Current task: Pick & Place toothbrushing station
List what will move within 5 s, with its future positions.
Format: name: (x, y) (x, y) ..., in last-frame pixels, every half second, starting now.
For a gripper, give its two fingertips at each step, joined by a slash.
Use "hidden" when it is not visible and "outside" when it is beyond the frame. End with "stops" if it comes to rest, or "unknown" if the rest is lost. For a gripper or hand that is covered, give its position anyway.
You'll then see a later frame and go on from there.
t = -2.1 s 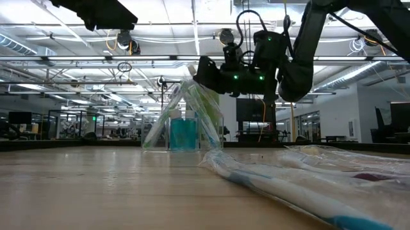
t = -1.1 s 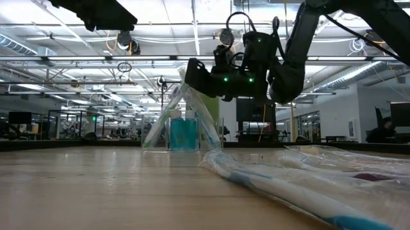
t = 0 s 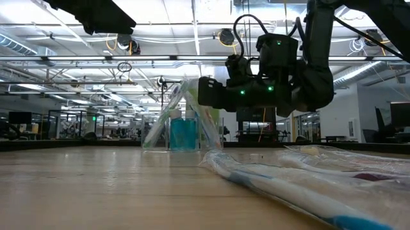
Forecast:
wrapped black and white toothbrush: hidden hidden hidden hidden hidden hidden (406, 152) (368, 121) (305, 87) (237, 54) (208, 41)
robot's left gripper: (133, 31)/(136, 25) (133, 31)/(136, 25) (134, 31)/(136, 23) (134, 31)/(135, 21) (134, 31)/(135, 22) (135, 33)/(137, 24) (136, 33)/(138, 24) (137, 32)/(138, 23) (143, 22)/(144, 9) (172, 22)/(173, 9) (185, 35)/(185, 21)
robot's right gripper: (203, 99)/(205, 99) (196, 91)/(206, 93) (217, 68)/(227, 72) (312, 97)/(319, 108) outside outside outside (337, 119)/(338, 119) (244, 7)/(244, 7) (221, 18)/(221, 19) (199, 13)/(199, 13)

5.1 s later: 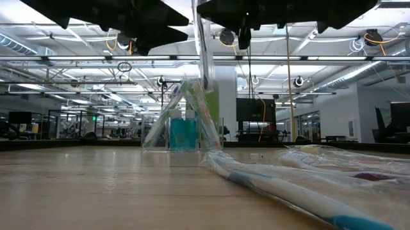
wrapped black and white toothbrush: (204, 40) (204, 41) (202, 40) (203, 40) (197, 47) (183, 64) (169, 82) (161, 106) (163, 111) stops
robot's left gripper: (186, 37)/(187, 23) (194, 29)/(194, 11) (207, 29)/(207, 12) (207, 27)/(207, 19) (206, 30)/(206, 27) (193, 42)/(193, 41) (168, 63)/(169, 62) (169, 93)/(171, 93) (167, 108)/(172, 106) (164, 92)/(173, 88) (165, 73)/(170, 67)
robot's right gripper: (198, 9)/(198, 10) (198, 10)/(198, 11) (198, 13)/(198, 13) (198, 13)/(198, 13) (198, 17)/(199, 20) (207, 34)/(210, 43) (210, 40)/(213, 49) (210, 40)/(213, 49) (210, 40)/(213, 49) (211, 44)/(214, 53) (212, 46)/(215, 55)

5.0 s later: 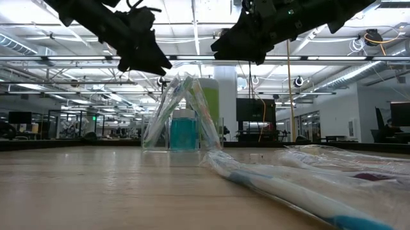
wrapped cream-bristled toothbrush: (359, 158) (359, 158) (359, 158) (359, 158) (349, 158) (330, 157) (232, 51) (211, 52) (203, 80) (202, 91) (203, 100)
robot's left gripper: (165, 73)/(170, 67) (171, 56)/(168, 45) (168, 50)/(163, 39) (169, 48)/(165, 36) (169, 48)/(165, 36) (169, 49)/(165, 37) (172, 42)/(169, 29) (175, 37)/(171, 25) (177, 33)/(173, 21) (175, 37)/(171, 25) (174, 38)/(170, 27)
robot's right gripper: (212, 46)/(215, 55) (213, 46)/(215, 55) (264, 71)/(262, 85) (320, 144)/(322, 147) (318, 177)/(319, 172) (290, 156)/(291, 156) (207, 34)/(208, 34) (198, 30)/(199, 31) (195, 60)/(195, 61) (187, 74)/(188, 74) (192, 93)/(193, 94)

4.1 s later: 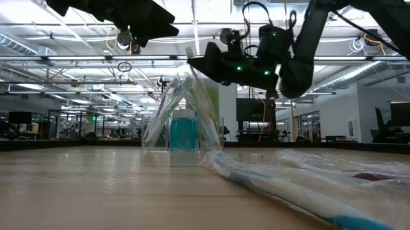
wrapped cream-bristled toothbrush: (202, 85) (202, 93) (203, 101) (203, 109) stops
robot's left gripper: (177, 33)/(173, 21) (175, 37)/(170, 26) (174, 38)/(170, 27) (174, 39)/(170, 27) (172, 41)/(168, 28) (170, 37)/(164, 24) (171, 36)/(165, 23) (171, 39)/(166, 21) (178, 22)/outside outside (136, 58)/(132, 24)
robot's right gripper: (190, 62)/(190, 62) (191, 77)/(191, 77) (191, 95)/(193, 96) (190, 87)/(196, 90) (190, 64)/(199, 67) (216, 58)/(223, 63) (234, 64)/(238, 75) (239, 72)/(242, 84) (230, 55)/(234, 70) (227, 34)/(229, 51) (230, 40)/(231, 56)

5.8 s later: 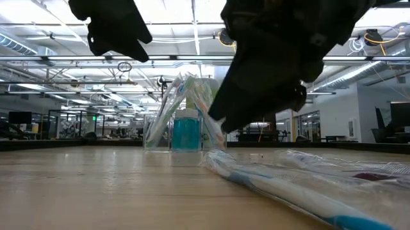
wrapped blue and white toothbrush: (295, 192) (278, 181) (261, 171) (248, 104) (240, 65) (235, 52) (229, 38) (227, 40) (221, 38) (211, 35) (206, 36)
robot's left gripper: (146, 59)/(149, 42) (147, 60)/(148, 43) (151, 61)/(151, 47) (153, 60)/(161, 49) (149, 7)/outside (156, 21)/(151, 2) (186, 17)/outside (213, 18)/outside (217, 23)/(217, 0) (217, 25)/(218, 3) (217, 25)/(218, 3)
robot's right gripper: (212, 108)/(224, 121) (215, 162)/(226, 164) (213, 156)/(214, 156) (222, 71)/(222, 71) (233, 28)/(233, 28) (226, 6)/(226, 6) (227, 1)/(227, 1) (227, 0)/(227, 0) outside (215, 7)/(215, 7) (213, 0)/(213, 0)

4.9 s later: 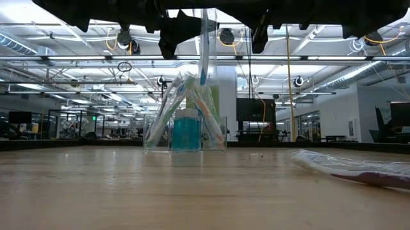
wrapped blue and white toothbrush: (206, 36) (206, 36) (208, 49) (194, 56) (179, 64) (165, 80) (160, 101) (159, 106) (158, 107) (159, 109) (159, 111)
robot's left gripper: (217, 25)/(218, 3) (217, 26)/(218, 4) (216, 33)/(217, 20) (215, 33)/(215, 32) (189, 47)/(189, 46) (174, 55)/(175, 54) (167, 83)/(168, 83) (167, 95)/(174, 93) (162, 94)/(170, 91) (162, 98)/(163, 98) (161, 108)/(162, 107)
robot's right gripper: (213, 0)/(213, 0) (213, 0)/(213, 0) (213, 5)/(213, 5) (213, 14)/(213, 22) (225, 7)/(224, 22) (225, 8)/(224, 22) (225, 10)/(224, 23) (226, 14)/(225, 30) (227, 20)/(226, 36) stops

